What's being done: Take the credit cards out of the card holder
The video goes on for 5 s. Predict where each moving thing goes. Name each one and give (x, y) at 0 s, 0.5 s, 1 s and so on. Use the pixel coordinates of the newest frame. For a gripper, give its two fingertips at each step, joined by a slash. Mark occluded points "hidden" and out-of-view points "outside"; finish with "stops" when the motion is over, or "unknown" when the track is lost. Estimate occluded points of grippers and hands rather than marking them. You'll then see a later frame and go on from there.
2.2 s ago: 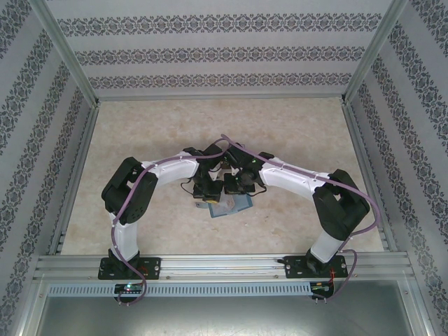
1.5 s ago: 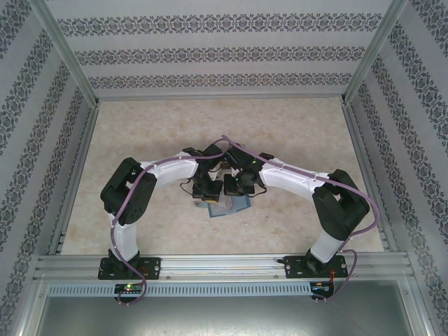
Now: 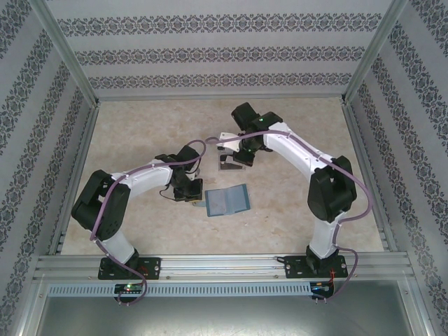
pale pink credit card: (237, 161) (234, 151) (234, 148) (233, 150) (232, 150) (232, 150) hidden hidden (232, 150) stops
robot's right gripper: (235, 160)/(235, 159) (232, 148)/(232, 148) (230, 144)/(230, 144) (230, 149)/(230, 149) (230, 146)/(230, 143) (229, 147)/(230, 144) (219, 171)/(220, 171) (217, 185)/(217, 185) (210, 195)/(213, 196) (207, 204)/(212, 205) (210, 204)/(216, 204)

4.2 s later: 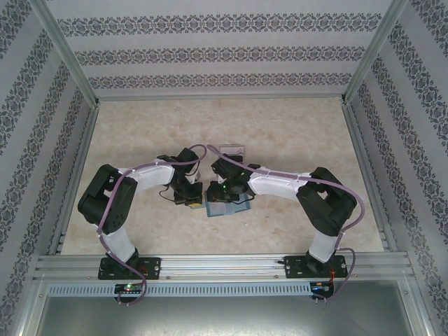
robot's left gripper: (201, 204)/(202, 204) (201, 204)/(202, 204) (202, 204)/(202, 204) (202, 204)/(202, 204) (202, 204)/(202, 204) (202, 204)/(202, 204) (203, 201)/(203, 201) (211, 199)/(211, 199) (215, 203)/(215, 203) (215, 202)/(215, 202) (225, 196)/(225, 196)
robot's right gripper: (208, 200)/(213, 200) (207, 205)/(212, 205) (213, 204)/(220, 204) (220, 204)/(232, 201) (228, 202)/(240, 198) (236, 205)/(249, 201) (239, 206)/(249, 203) (235, 201)/(243, 199) (235, 201)/(235, 201) (241, 203)/(242, 203) (240, 201)/(241, 201)

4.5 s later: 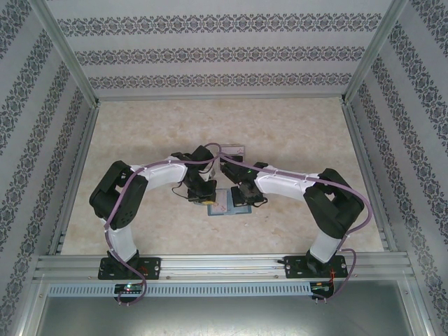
robot's left gripper: (215, 202)/(215, 202) (226, 196)/(226, 196) (232, 196)/(232, 196) (232, 196)/(232, 196) (230, 196)/(230, 196) (231, 189)/(231, 189) (220, 192)/(220, 192) (215, 202)/(215, 202) stops
robot's right gripper: (241, 203)/(242, 203) (240, 201)/(241, 201) (239, 201)/(241, 201) (238, 197)/(242, 197) (227, 202)/(229, 202) (228, 205)/(229, 205) (223, 204)/(226, 205) (216, 200)/(219, 200) (214, 200)/(219, 201) stops

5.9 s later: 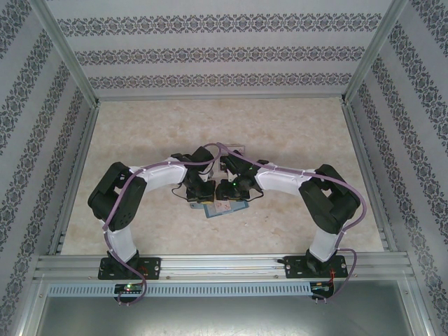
pale pink credit card: (221, 201) (221, 201) (220, 201) (219, 201) (223, 200) (230, 199) (235, 198) (239, 193) (241, 185) (241, 177) (242, 169)
robot's left gripper: (213, 202)/(213, 202) (213, 202)/(213, 202) (213, 202)/(213, 202) (213, 202)/(213, 202) (213, 202)/(213, 202) (212, 200)/(212, 200) (210, 196)/(210, 196) (208, 196)/(208, 196) (205, 200)/(205, 200) (203, 202)/(207, 201) (198, 201)/(205, 200)
robot's right gripper: (217, 199)/(225, 199) (218, 197)/(226, 198) (219, 198)/(225, 199) (219, 199)/(222, 199) (224, 197)/(225, 197) (232, 195)/(232, 195) (234, 194)/(235, 194) (234, 186)/(235, 186) (238, 182)/(238, 182) (241, 169)/(241, 168) (241, 167)/(241, 167)

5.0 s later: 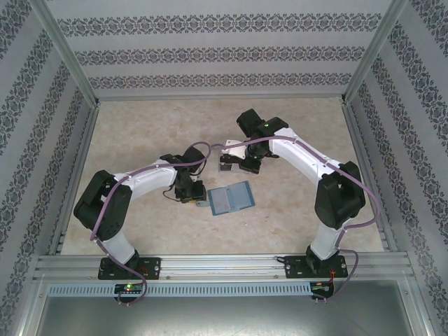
pale pink credit card: (242, 169) (242, 162) (239, 158) (236, 153) (233, 150) (233, 151) (232, 151) (232, 151) (232, 151) hidden hidden
robot's left gripper: (198, 201)/(205, 200) (203, 202)/(204, 202) (197, 198)/(198, 198) (194, 196)/(198, 195) (190, 193)/(196, 192) (189, 192)/(195, 192) (189, 192)/(195, 191) (191, 191)/(197, 190) (200, 189)/(204, 188) (201, 197)/(202, 197) (200, 199)/(201, 199)
robot's right gripper: (241, 167)/(241, 167) (242, 162)/(242, 161) (234, 150)/(234, 150) (230, 146)/(230, 145) (229, 145)/(229, 145) (230, 150)/(230, 149) (231, 146)/(231, 143) (231, 143)/(232, 141) (231, 157)/(233, 156) (219, 179)/(220, 178) (207, 193)/(208, 193)

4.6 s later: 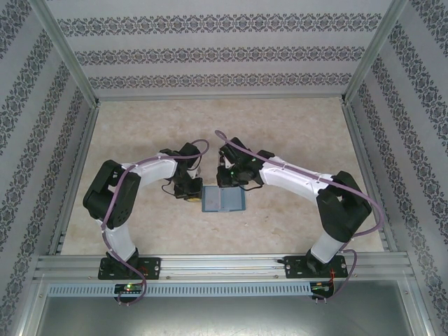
robot's left gripper: (200, 198)/(201, 198) (200, 199)/(201, 199) (200, 199)/(201, 199) (200, 199)/(201, 199) (200, 199)/(201, 199) (200, 199)/(201, 199) (200, 199)/(201, 199) (200, 199)/(201, 199) (206, 194)/(207, 194) (210, 195)/(210, 195) (210, 197)/(210, 197)
robot's right gripper: (218, 182)/(219, 182) (205, 194)/(206, 194) (204, 197)/(206, 197) (204, 198)/(211, 199) (207, 199)/(221, 198) (217, 200)/(232, 197) (223, 201)/(240, 197) stops

